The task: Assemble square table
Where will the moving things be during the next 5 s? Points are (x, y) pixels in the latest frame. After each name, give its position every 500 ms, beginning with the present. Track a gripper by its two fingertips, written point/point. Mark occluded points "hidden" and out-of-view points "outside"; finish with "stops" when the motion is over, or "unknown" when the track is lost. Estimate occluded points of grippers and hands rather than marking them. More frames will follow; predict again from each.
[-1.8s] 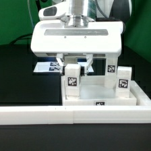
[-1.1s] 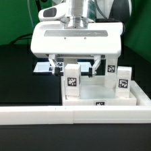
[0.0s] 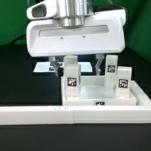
white table leg: (73, 82) (75, 82) (76, 82) (75, 82) (75, 82) (75, 84) (76, 84) (76, 84) (78, 84) (80, 85) (81, 85)
white table leg: (71, 72) (71, 72) (71, 73) (71, 73) (72, 73) (75, 74) (76, 74) stops
white table leg: (111, 71) (111, 71) (111, 71) (111, 71) (112, 72) (116, 74) (117, 74) (117, 74) (118, 74) stops
white table leg: (123, 82) (123, 82) (126, 82) (127, 82) (127, 83) (128, 85) (128, 85) (128, 85) (129, 86) (130, 86) (131, 86)
white square tabletop: (97, 92) (97, 92) (98, 92) (98, 92) (99, 93) (101, 94) (102, 94) (102, 94) (102, 94) (103, 95) (104, 95)
gripper: (63, 76)/(93, 75) (66, 77)/(90, 76) (71, 77)/(84, 77) (71, 77)/(83, 78) (72, 77)/(78, 79) (74, 77)/(74, 80) (68, 79)/(83, 82) (63, 80)/(87, 81) (67, 82)/(96, 82) (72, 83)/(83, 84) (81, 82)/(82, 86)

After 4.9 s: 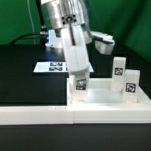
white table leg: (81, 85) (80, 85) (78, 85) (78, 85) (77, 85) (79, 86) (79, 87) stops
gripper: (81, 82)/(83, 85) (83, 82)/(84, 87) (76, 82)/(92, 88) (64, 84)/(93, 85) (72, 84)/(83, 86) (77, 84)/(82, 87) (80, 85)/(79, 89) (79, 83)/(89, 89) (73, 84)/(96, 87) (69, 86)/(99, 85) (74, 85)/(86, 86)

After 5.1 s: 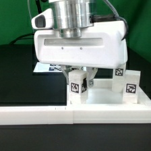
gripper: (74, 85)/(86, 87) (82, 85)/(85, 89) (83, 86)/(79, 90) (78, 84)/(96, 88) (72, 85)/(102, 86) (71, 85)/(92, 86) (71, 85)/(83, 87) (76, 84)/(76, 88) (79, 82)/(78, 89) (77, 82)/(93, 88) (64, 84)/(93, 86)

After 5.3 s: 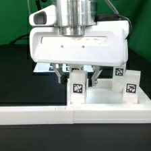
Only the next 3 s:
white table leg: (79, 88) (77, 87) (75, 86) (76, 87) stops
white table leg: (77, 75) (76, 74) (75, 73) (77, 72) (78, 71) (77, 72) (76, 74)
white table leg: (119, 75) (118, 71) (117, 68) (119, 71) (119, 71) (118, 73) (118, 74)
white table leg: (131, 87) (129, 83) (128, 79) (129, 85) (130, 87) stops
white square tabletop: (104, 96) (103, 94) (103, 92) (102, 93) (102, 93) (102, 94) (102, 95)
gripper: (66, 84)/(90, 86) (72, 84)/(83, 86) (72, 82)/(74, 86) (79, 83)/(75, 88) (80, 83)/(75, 88) (83, 80)/(73, 90) (85, 45)/(73, 49)

